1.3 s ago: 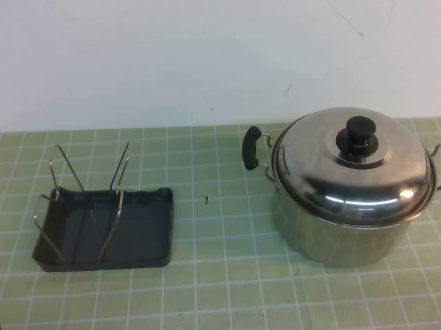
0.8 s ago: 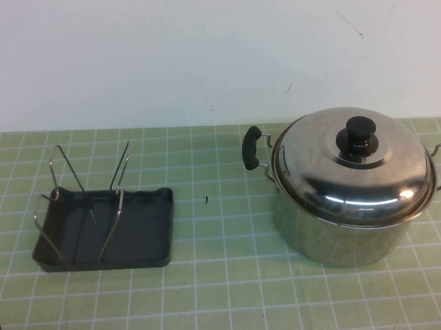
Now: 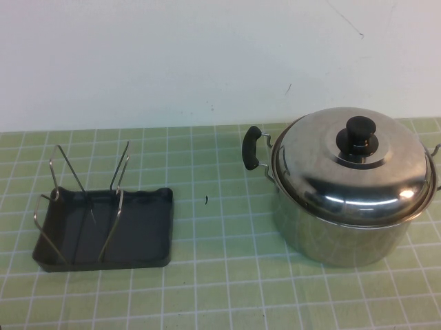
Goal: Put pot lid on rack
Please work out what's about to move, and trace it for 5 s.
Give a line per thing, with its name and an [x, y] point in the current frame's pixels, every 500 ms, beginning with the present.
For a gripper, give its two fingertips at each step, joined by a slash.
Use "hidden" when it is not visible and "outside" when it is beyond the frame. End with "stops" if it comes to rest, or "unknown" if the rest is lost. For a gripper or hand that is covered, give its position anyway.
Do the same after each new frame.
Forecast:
steel pot lid with black knob: [354, 166] [354, 166] [354, 166] [354, 166] [354, 166] [354, 166] [354, 166] [353, 163] [336, 130] [313, 148] [300, 178]
robot's right gripper: outside outside outside outside outside [346, 116]/[384, 103] [329, 116]/[363, 106] [335, 113]/[358, 107] [354, 27]/[380, 17] [288, 98]/[305, 78] [277, 117]/[292, 93]

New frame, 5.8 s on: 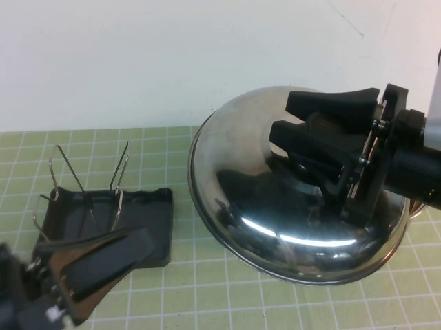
steel pot lid with black knob: [298, 185] [300, 174] [300, 169] [288, 161] [270, 148] [206, 122] [132, 93] [113, 115] [105, 149] [99, 169] [91, 182]
robot's left gripper: [138, 229]/[141, 229] [174, 206]/[190, 193] [181, 163]/[196, 148] [223, 136]/[240, 123] [261, 133]/[270, 126] [262, 140]/[266, 139] [161, 85]/[168, 87] [136, 130]/[143, 133] [146, 157]/[152, 160] [141, 167]/[148, 170] [122, 155]/[148, 166]
robot's right gripper: [273, 127]/[287, 102] [280, 107]/[295, 84] [281, 104]/[295, 81] [281, 103]/[296, 79] [282, 104]/[296, 79] [276, 118]/[296, 78] [296, 106]/[320, 55] [289, 126]/[313, 76] [289, 130]/[313, 82] [291, 130]/[316, 85] [292, 131]/[317, 86]

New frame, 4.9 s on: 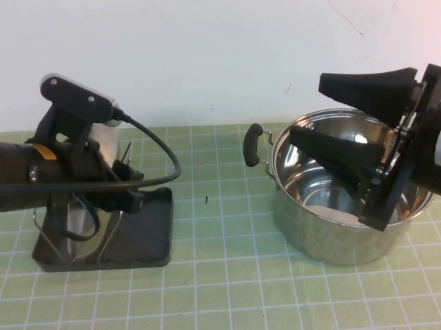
steel pot lid with black knob: [94, 181] [79, 185] [82, 184] stops
robot's left gripper: [129, 161]/[153, 171] [65, 126]/[87, 135] outside outside stops
robot's right gripper: [292, 130]/[317, 85] [320, 110]/[334, 91] outside outside outside outside outside outside outside outside outside

